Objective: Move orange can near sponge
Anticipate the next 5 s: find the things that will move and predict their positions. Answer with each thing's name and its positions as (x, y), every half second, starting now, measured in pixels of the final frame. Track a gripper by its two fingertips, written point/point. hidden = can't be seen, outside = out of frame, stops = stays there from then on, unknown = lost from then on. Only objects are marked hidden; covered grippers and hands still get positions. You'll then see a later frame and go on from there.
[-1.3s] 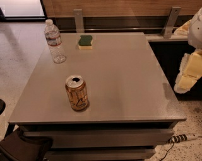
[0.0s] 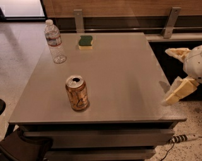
orange soda can: (77, 93) (77, 93) (77, 93) (77, 93) (77, 93) (77, 93) (77, 93) (76, 94) (75, 95) (76, 94) (78, 89)
white robot gripper with yellow fingers: (163, 103)/(166, 51) (144, 99)/(148, 51) (136, 98)/(142, 52) (120, 100)/(129, 56) (104, 102)/(114, 58) (91, 106)/(100, 60) (78, 114)/(87, 66) (71, 104)/(78, 76) (68, 101)/(74, 79) (68, 99)/(75, 78) (71, 94)/(78, 73)

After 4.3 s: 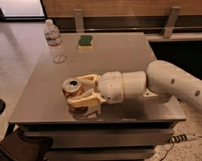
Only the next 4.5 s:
orange soda can: (75, 95) (77, 90) (85, 77) (96, 59) (107, 36) (113, 29) (109, 32) (104, 35) (101, 36) (101, 36)
white robot gripper with yellow fingers: (68, 101)/(74, 80) (70, 96)/(77, 75) (79, 80)/(85, 63) (91, 59)/(96, 46) (102, 35)/(107, 26) (107, 28)/(113, 21) (104, 31)/(109, 23) (98, 33)/(104, 26) (95, 35)/(101, 28) (95, 34)/(100, 28)

